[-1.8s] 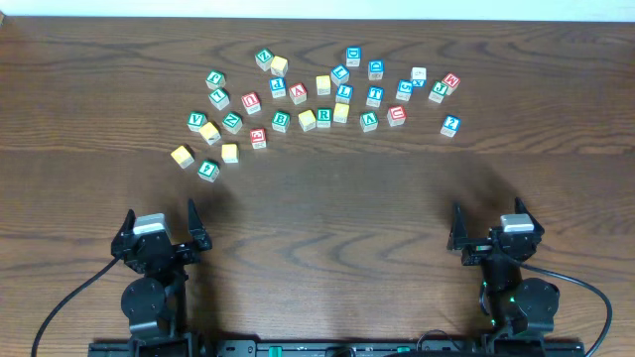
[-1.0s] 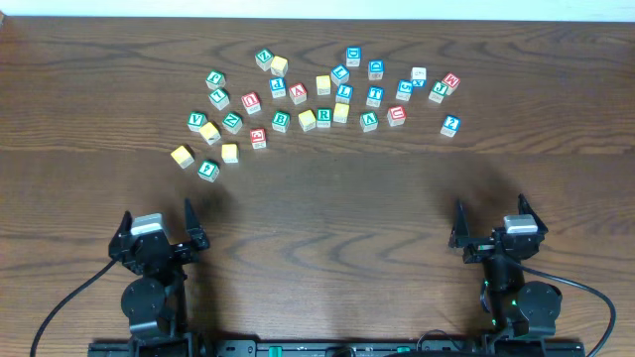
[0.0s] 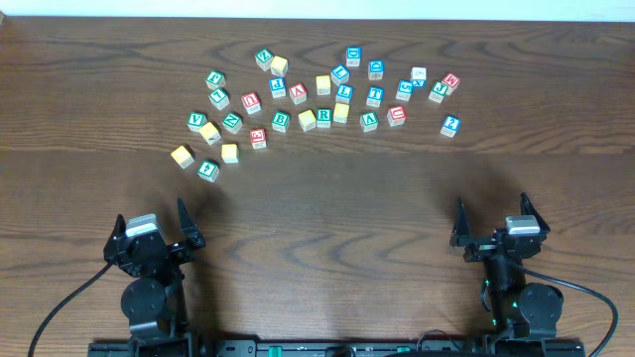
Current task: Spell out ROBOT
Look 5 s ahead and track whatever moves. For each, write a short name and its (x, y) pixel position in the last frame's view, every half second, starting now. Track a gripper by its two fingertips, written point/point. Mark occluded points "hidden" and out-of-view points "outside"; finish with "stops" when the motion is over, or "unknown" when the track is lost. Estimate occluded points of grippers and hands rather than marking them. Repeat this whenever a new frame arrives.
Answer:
robot's left gripper: (123, 215)/(178, 201) (124, 216)/(178, 202) (126, 216)/(180, 203) (120, 203)/(175, 190) (119, 175)/(176, 166) (124, 166)/(181, 160) (133, 147)/(189, 144) (131, 145)/(188, 140) (133, 152)/(188, 144) (125, 146)/(181, 134) (124, 146)/(180, 134)
robot's right gripper: (462, 198)/(518, 195) (460, 200)/(516, 195) (456, 201)/(511, 194) (457, 199)/(514, 191) (460, 181)/(517, 171) (454, 156)/(509, 144) (446, 135)/(497, 124) (444, 132)/(493, 123) (440, 129)/(486, 122) (421, 86)/(461, 84) (378, 88)/(411, 85)

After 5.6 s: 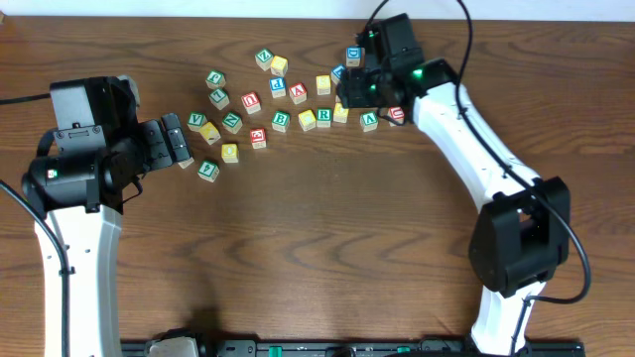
green R block: (323, 118) hidden hidden hidden hidden (323, 118) (323, 118) (323, 118) hidden hidden (324, 138)
robot's right gripper: (336, 89)/(363, 89) (297, 99)/(322, 96) (279, 96)/(304, 92) (260, 115)/(284, 111) (270, 119)/(293, 116) (305, 91)/(326, 90) (310, 104)/(329, 102) (312, 107)/(329, 106) (316, 112)/(330, 112) (322, 109)/(330, 109) (317, 134)/(325, 133)

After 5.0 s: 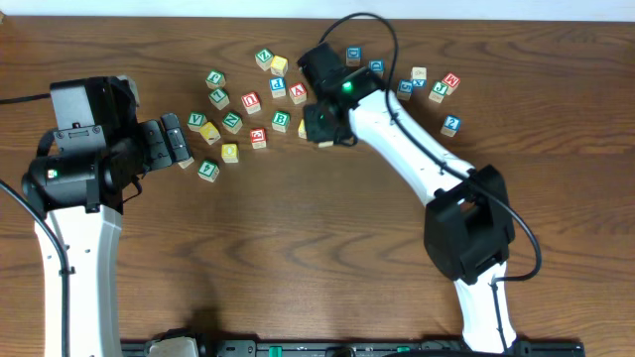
green R block: (324, 138) (313, 174) stops
robot's right gripper: (317, 134)/(325, 133) (307, 168)/(315, 167) (299, 166)/(316, 165) (299, 162)/(316, 160) (299, 158)/(314, 156) (277, 120)/(298, 115) (257, 91)/(278, 86) (261, 109)/(279, 106) (265, 106)/(281, 105) stops

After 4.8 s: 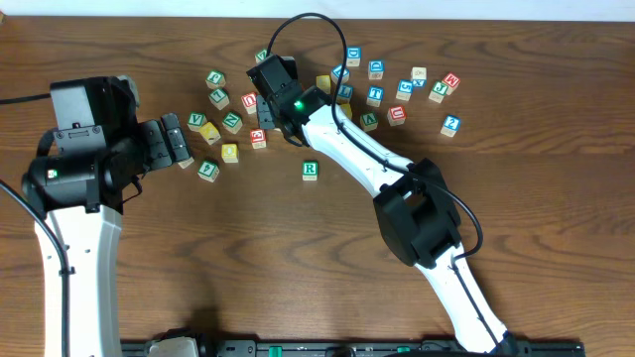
robot's right gripper: (268, 107)/(284, 105) (268, 107)/(285, 106) (269, 108)/(286, 107) (270, 108)/(286, 108) (271, 109)/(286, 108) (271, 109)/(287, 109) (272, 111)/(287, 111) (297, 94)/(314, 95) (336, 82)/(355, 83) (335, 102)/(353, 101) (334, 107)/(346, 105)

